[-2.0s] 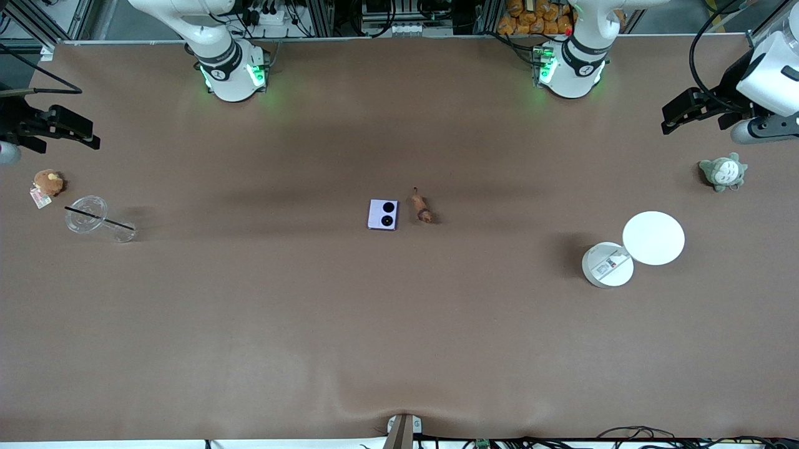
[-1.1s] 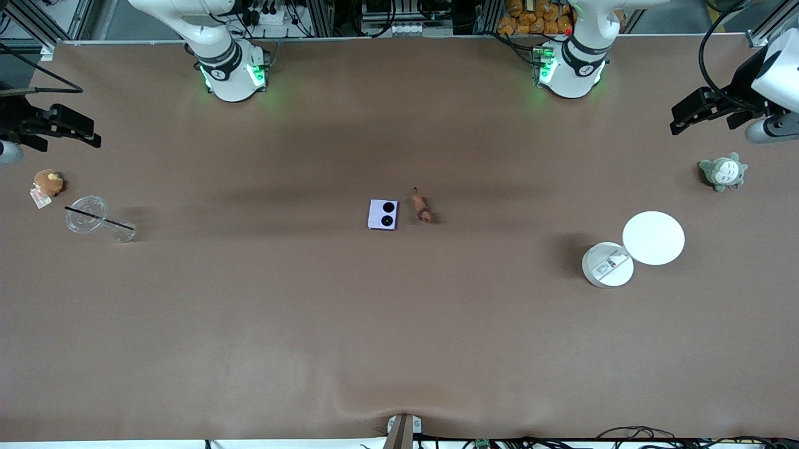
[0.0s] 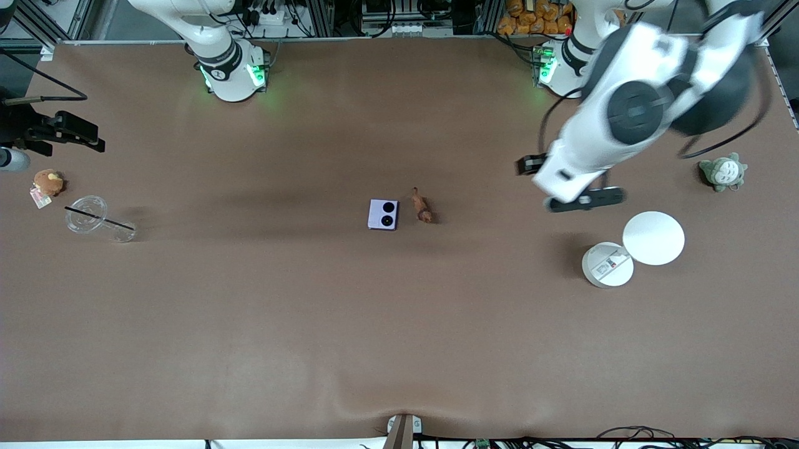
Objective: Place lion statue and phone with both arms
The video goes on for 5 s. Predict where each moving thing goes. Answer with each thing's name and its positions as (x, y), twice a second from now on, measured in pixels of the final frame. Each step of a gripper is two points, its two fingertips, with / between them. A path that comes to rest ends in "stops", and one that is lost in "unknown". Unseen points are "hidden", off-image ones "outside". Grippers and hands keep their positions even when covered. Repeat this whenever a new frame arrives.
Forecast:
robot's left gripper: (530, 173)/(573, 165) (477, 187)/(516, 178) (438, 205)/(472, 192) (409, 214)/(439, 199) (408, 215)/(435, 201) (414, 216)/(431, 207) (420, 222)/(432, 216) (443, 237)/(456, 232) (488, 249)/(501, 244) (534, 263)/(548, 260) (564, 268)/(578, 266)
robot's right gripper: (55, 152)/(103, 148) (56, 153)/(104, 149) (57, 153)/(104, 149) (57, 153)/(105, 149) (92, 170)/(138, 163) (189, 207)/(230, 204) (263, 208)/(300, 211) (323, 208)/(356, 211) (349, 205)/(381, 209) (358, 217)/(389, 220) (364, 218)/(395, 221)

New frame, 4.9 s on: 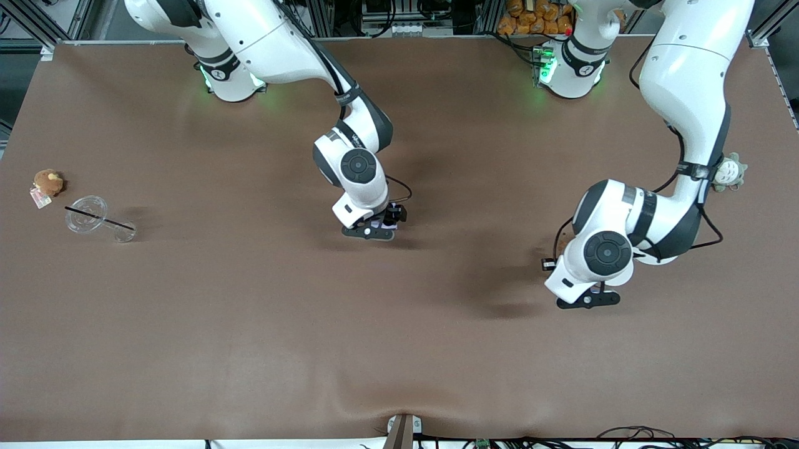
robot's left gripper: (560, 266)/(575, 265) (564, 273)/(578, 273) (568, 274)/(582, 275) (565, 274)/(579, 275) (564, 274)/(587, 275) (560, 275)/(598, 276) (562, 265)/(602, 267) (555, 262)/(595, 264) (554, 260)/(596, 261) (596, 236)/(645, 232) (647, 193)/(702, 183)
robot's right gripper: (363, 219)/(394, 221) (367, 218)/(398, 220) (371, 223)/(402, 219) (372, 222)/(402, 215) (371, 222)/(401, 216) (372, 222)/(403, 216) (370, 224)/(400, 217) (369, 225)/(399, 217) (370, 224)/(397, 218) (358, 225)/(386, 223) (240, 259)/(271, 262)

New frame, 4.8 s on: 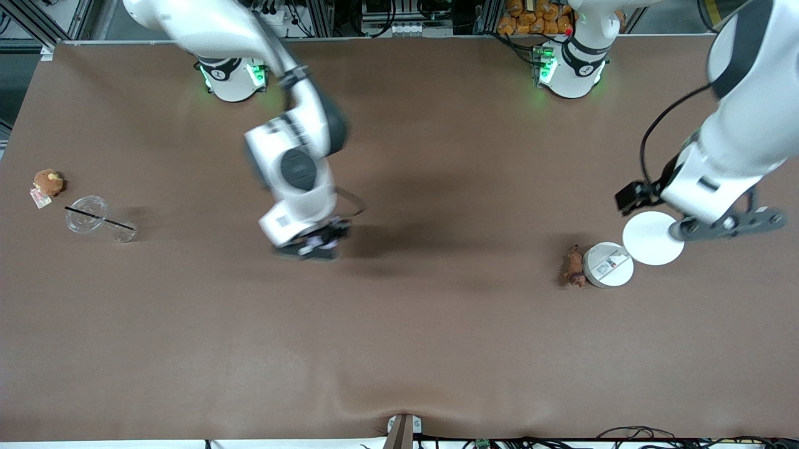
lavender flip phone: hidden hidden (172, 250) (165, 235) stops
robot's left gripper: (627, 212)/(679, 205) (670, 179)/(727, 167) (702, 168)/(760, 158) (697, 145)/(751, 136) (694, 143)/(748, 134) (692, 144)/(746, 135) (690, 144)/(744, 136) stops
robot's right gripper: (300, 236)/(332, 240) (186, 269)/(217, 270) (159, 253)/(187, 255) (152, 233)/(178, 236) (149, 230)/(175, 234) (144, 232)/(174, 237) (108, 239)/(146, 243) (88, 213)/(131, 213) (59, 157)/(108, 154) (33, 129)/(81, 129) (35, 128)/(83, 128)

